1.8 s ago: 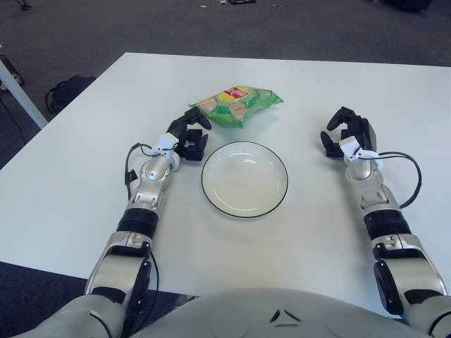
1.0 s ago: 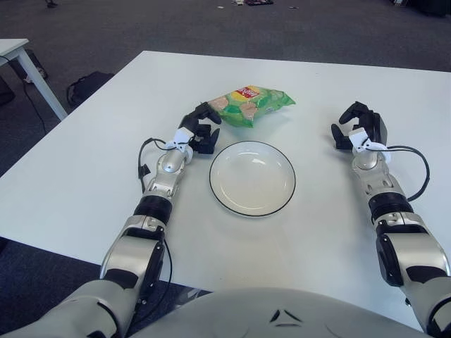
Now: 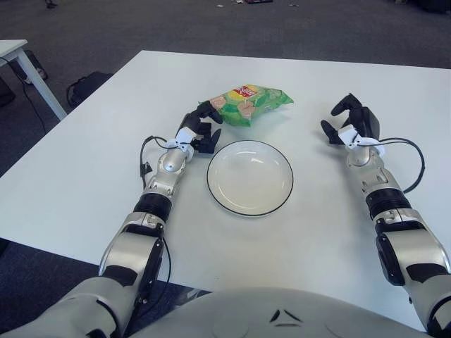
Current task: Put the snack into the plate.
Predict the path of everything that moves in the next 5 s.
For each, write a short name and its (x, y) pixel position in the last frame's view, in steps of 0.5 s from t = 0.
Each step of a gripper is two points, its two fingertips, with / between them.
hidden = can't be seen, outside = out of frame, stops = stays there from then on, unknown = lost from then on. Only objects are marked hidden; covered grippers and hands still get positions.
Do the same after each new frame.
green Lay's chip bag: (246, 104) (246, 104) (246, 104) (246, 104) (245, 103) (240, 101) (238, 106) (244, 107) (249, 108) (256, 106) (266, 88)
left gripper: (220, 130)/(222, 123) (220, 129)/(223, 122) (222, 129)/(224, 122) (223, 129)/(224, 122) (224, 129)/(225, 121) (226, 130)/(227, 122) (228, 131)/(229, 123) (230, 132)/(230, 123) stops
right gripper: (322, 121)/(332, 114) (299, 114)/(309, 101) (286, 111)/(290, 87) (275, 107)/(274, 76) (265, 107)/(261, 73) (256, 115)/(248, 77) (254, 127)/(242, 87) (259, 123)/(250, 89) (265, 119)/(258, 91) (272, 113)/(267, 89) (285, 100)/(279, 70)

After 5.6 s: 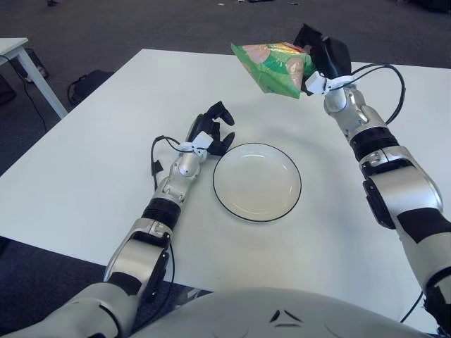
green Lay's chip bag: (279, 68) (276, 99) (280, 125) (286, 150) (291, 172) (293, 185) (290, 189) stops
left gripper: (233, 133)/(233, 124) (230, 130)/(229, 122) (225, 126)/(224, 118) (226, 125)/(224, 118) (225, 124)/(223, 117) (226, 124)/(224, 117) (228, 126)/(226, 118) (231, 127)/(229, 120) (233, 129)/(231, 121) stops
right gripper: (300, 83)/(295, 48) (304, 109)/(287, 79) (309, 128)/(283, 97) (311, 142)/(280, 119) (314, 158)/(280, 139) (316, 171)/(277, 149) (315, 180)/(270, 143) (328, 178)/(274, 132) (359, 161)/(297, 110) (392, 149)/(319, 95) (386, 155)/(313, 102)

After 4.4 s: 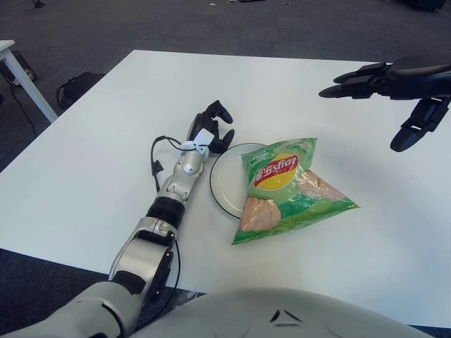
green Lay's chip bag: (288, 192) (288, 192) (288, 192) (288, 192) (289, 193) (287, 188) (285, 183) stops
right gripper: (393, 149)/(319, 94) (392, 151)/(317, 97) (362, 171)/(296, 119) (337, 174)/(278, 124) (313, 172)/(262, 121) (299, 163)/(259, 115) (292, 154)/(260, 111) (288, 150)/(261, 112) (292, 149)/(272, 111) (309, 146)/(294, 107) (330, 137)/(317, 99)

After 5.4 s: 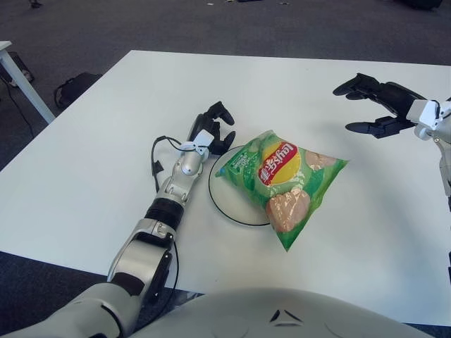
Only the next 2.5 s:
left gripper: (234, 132)/(233, 125) (233, 131)/(232, 124) (228, 127)/(226, 120) (225, 126)/(224, 120) (222, 126)/(221, 119) (219, 125)/(219, 119)
right gripper: (346, 127)/(333, 92) (338, 129)/(335, 98) (343, 118)/(345, 103) (349, 118)/(345, 109) (340, 122)/(339, 116) (332, 126)/(332, 122)

